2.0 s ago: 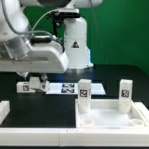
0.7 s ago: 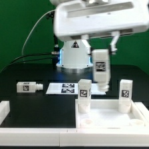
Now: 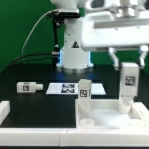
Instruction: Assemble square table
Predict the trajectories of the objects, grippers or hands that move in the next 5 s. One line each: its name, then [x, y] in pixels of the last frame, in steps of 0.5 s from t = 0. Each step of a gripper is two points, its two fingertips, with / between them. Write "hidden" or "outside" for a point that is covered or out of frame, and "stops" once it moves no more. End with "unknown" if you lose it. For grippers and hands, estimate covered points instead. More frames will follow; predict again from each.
white table leg: [129, 83] [130, 87] [137, 98] [139, 103] [137, 105] [137, 106] [137, 106] [137, 106] [137, 106] stops
gripper: [117, 66]/[131, 66] [123, 73]/[137, 72] [132, 84]/[145, 83] [133, 89]/[146, 88] [131, 93]/[144, 93] [125, 93]/outside [125, 92]/outside [121, 96]/outside [130, 97]/[143, 98] [132, 97]/[144, 100] [138, 98]/[143, 102]

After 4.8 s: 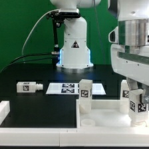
white table leg: [138, 107] [138, 107] [138, 107] [137, 107] [138, 107] [139, 108] [139, 108] [139, 108] [139, 108] [139, 109] [141, 109]
gripper: [136, 97]/[144, 101] [136, 97]/[145, 103] [128, 97]/outside [125, 100]/outside [133, 100]/[147, 102] [135, 100]/[144, 103] [140, 100]/[141, 104] [138, 95]/outside [133, 96]/outside [133, 100]/outside [136, 101]/[144, 104]

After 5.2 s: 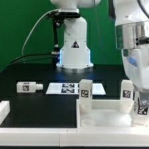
gripper: [140, 101]/[143, 105] [139, 99]/[147, 104] [129, 100]/outside [126, 102]/outside [132, 102]/[145, 103] [134, 101]/[139, 105] [131, 99]/[142, 105] [127, 98]/outside [132, 101]/outside [135, 101]/outside [139, 100]/[143, 104]

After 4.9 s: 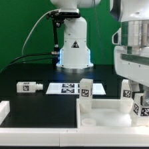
gripper: [137, 100]/[145, 104] [138, 100]/[143, 105] [134, 99]/outside [128, 103]/outside [135, 103]/[147, 105] [140, 103]/[143, 107] [139, 101]/[147, 108] [131, 101]/outside [130, 103]/outside [132, 103]/[144, 106] [135, 102]/[137, 106]

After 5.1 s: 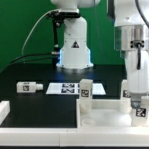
gripper: [135, 102]/[136, 106] [137, 102]/[134, 106] [130, 92]/[129, 98] [125, 90]/[125, 96] [112, 87]/[116, 91] [91, 80]/[103, 81] [47, 78]/[52, 77] [52, 82]/[58, 81] [30, 84]/[32, 87] [31, 87]/[31, 90] [31, 84]/[29, 88]

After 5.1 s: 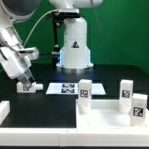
white table leg: [29, 87] [29, 87] [29, 87] [29, 87] [30, 88] [30, 88] [30, 88] [31, 82] [31, 76] [38, 71] [45, 68]
gripper: [31, 84]/[29, 88] [27, 79]/[24, 83] [29, 79]/[26, 84] [25, 81]/[21, 87] [28, 81]/[24, 87] [30, 83]/[27, 90] [31, 85]/[28, 91] [32, 79]/[31, 82] [32, 73]/[32, 74] [38, 68]/[40, 69] [51, 71]/[53, 71]

